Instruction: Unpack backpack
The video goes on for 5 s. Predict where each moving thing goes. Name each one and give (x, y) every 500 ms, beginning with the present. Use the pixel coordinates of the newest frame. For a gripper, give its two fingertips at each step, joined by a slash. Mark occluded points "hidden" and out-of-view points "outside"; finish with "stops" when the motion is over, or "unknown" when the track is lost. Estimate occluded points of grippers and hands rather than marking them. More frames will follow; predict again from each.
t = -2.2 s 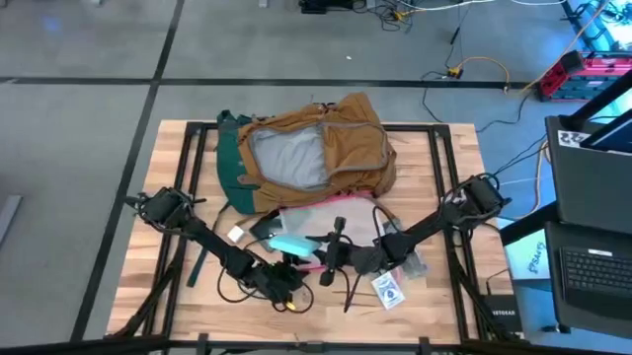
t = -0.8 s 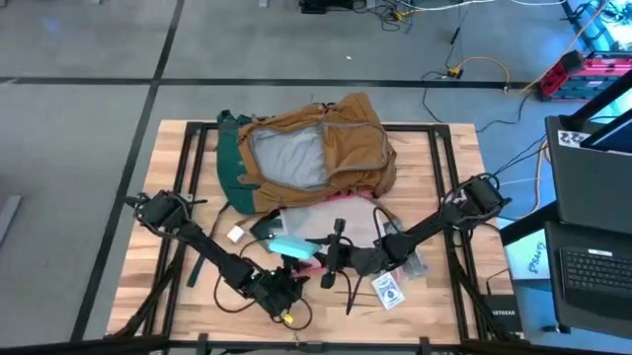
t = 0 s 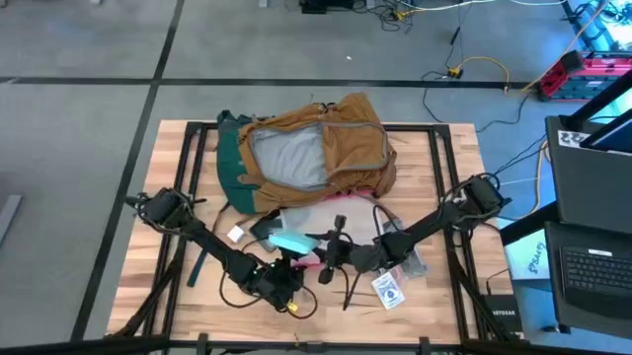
light blue case: (293, 242) (293, 240) (300, 260) (313, 286) (319, 293) (320, 285) (322, 273) (322, 264) (319, 258) (317, 251) (313, 235)
translucent zip pouch with pink trim: (331, 230) (330, 228) (329, 230) (326, 238) (324, 244) (324, 238) (323, 228) (321, 221) stops
left gripper: (282, 248)/(299, 253) (278, 245)/(302, 253) (278, 245)/(301, 249) (287, 246)/(299, 245) (294, 246)/(299, 243) (297, 246)/(302, 243) (301, 248)/(306, 245) (302, 247)/(307, 244) (300, 242)/(305, 239) stops
right gripper: (305, 234)/(311, 249) (306, 232)/(312, 248) (311, 250)/(321, 266) (321, 274)/(332, 289) (326, 281)/(336, 296) (329, 274)/(336, 290) (333, 262)/(337, 279) (335, 253)/(336, 271) (333, 248)/(332, 265) (332, 244)/(329, 260) (327, 237)/(320, 250)

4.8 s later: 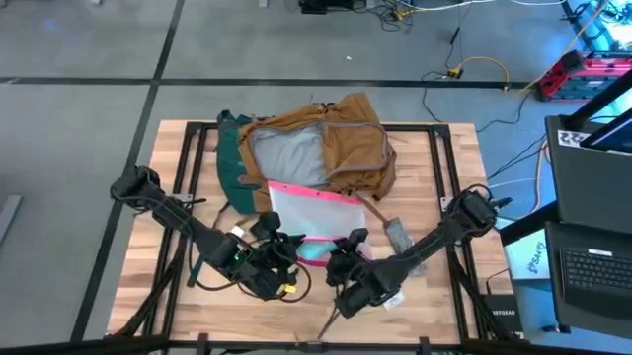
light blue case: (316, 247) (308, 219) (307, 214) (308, 224) (313, 235) (319, 240) (325, 234) stops
translucent zip pouch with pink trim: (317, 223) (317, 223) (316, 224) (320, 237) (324, 245) stops
left gripper: (301, 238)/(306, 235) (302, 242)/(307, 239) (302, 244)/(307, 241) (301, 244)/(306, 241) (298, 243)/(303, 240) (295, 242)/(300, 239) (289, 241)/(294, 238) stops
right gripper: (332, 241)/(326, 255) (320, 231)/(311, 243) (319, 224)/(308, 237) (324, 230)/(312, 247) (330, 238)/(316, 257) (334, 241)/(316, 262) (346, 264)/(335, 282) (370, 261)/(357, 277) (388, 252)/(372, 267) (400, 241)/(384, 253) (406, 239)/(390, 250)

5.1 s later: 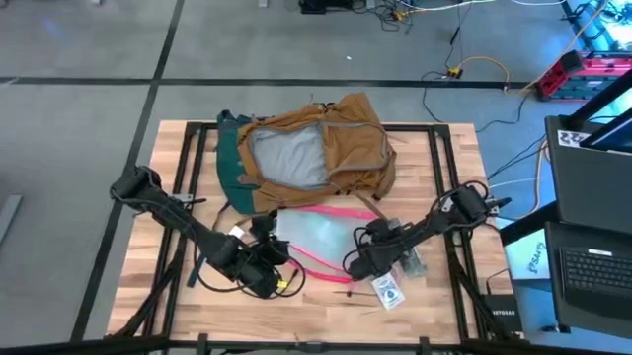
gray plastic packet: (405, 248) (408, 248) (368, 262) (355, 279) (327, 301) (321, 274) (315, 259) (312, 248) hidden hidden hidden
right gripper: (407, 240)/(391, 250) (408, 241)/(399, 247) (357, 244)/(352, 249) (348, 266)/(344, 270) (320, 293)/(316, 297) (314, 265)/(310, 269) (311, 250)/(307, 254) (311, 242)/(303, 247) (312, 240)/(299, 249) (323, 257)/(309, 275) (350, 259)/(334, 275)

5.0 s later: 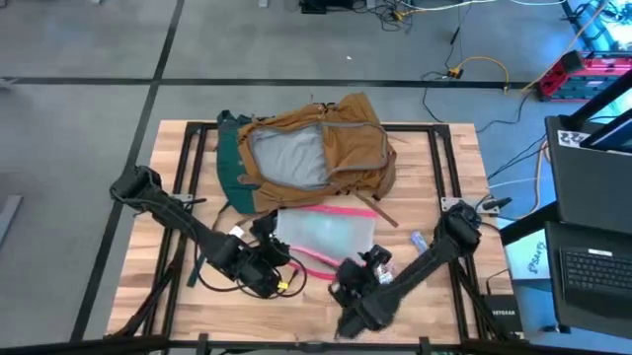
light blue case: (325, 233) (318, 225) (312, 219) stops
translucent zip pouch with pink trim: (323, 243) (316, 235) (311, 230) stops
right gripper: (350, 259)/(334, 275) (359, 246)/(345, 259) (364, 237)/(353, 246) (355, 248)/(343, 256) (345, 281)/(336, 287) (334, 307)/(327, 312) (323, 298)/(317, 304) (342, 259)/(335, 268) (371, 236)/(365, 255) (400, 213)/(395, 242) (420, 236)/(406, 251)

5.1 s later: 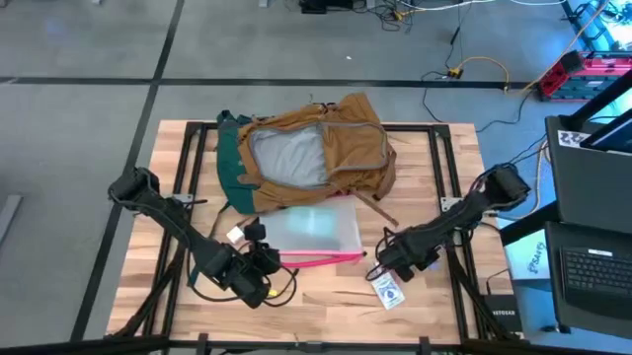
small blue-violet tube: (425, 250) (423, 248) (422, 246) (422, 246) (422, 247) (421, 244) hidden hidden hidden hidden (329, 263)
left gripper: (275, 250)/(279, 248) (275, 252)/(280, 249) (275, 252)/(280, 249) (275, 252)/(280, 249) (275, 252)/(280, 249) (275, 252)/(280, 249) (274, 254)/(281, 254) (273, 256)/(282, 263) (281, 260)/(289, 263) (284, 255)/(291, 257) (286, 249)/(292, 249)
right gripper: (424, 241)/(408, 252) (425, 240)/(411, 249) (426, 239)/(413, 246) (425, 241)/(414, 247) (424, 243)/(414, 248) (422, 240)/(414, 245) (399, 241)/(391, 246) (357, 248)/(351, 253) (357, 248)/(351, 253) (347, 250)/(340, 255) (333, 257)/(327, 263)

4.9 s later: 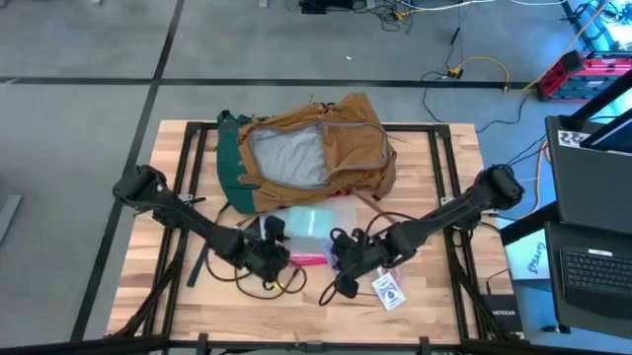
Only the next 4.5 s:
small blue-violet tube: (332, 256) (325, 271) hidden hidden hidden hidden hidden (316, 265) stops
left gripper: (285, 250)/(291, 250) (292, 246)/(297, 245) (296, 253)/(302, 251) (296, 260)/(302, 258) (295, 262)/(301, 260) (295, 263)/(301, 261) (293, 262)/(299, 260) (292, 260)/(298, 258) (293, 254)/(299, 252) (293, 254)/(299, 252)
right gripper: (337, 251)/(330, 257) (329, 264)/(322, 269) (326, 256)/(319, 262) (323, 243)/(316, 250) (324, 241)/(315, 249) (330, 247)/(320, 257) (340, 255)/(328, 267) (352, 261)/(340, 274) (378, 255)/(363, 273) (384, 262)/(370, 275)

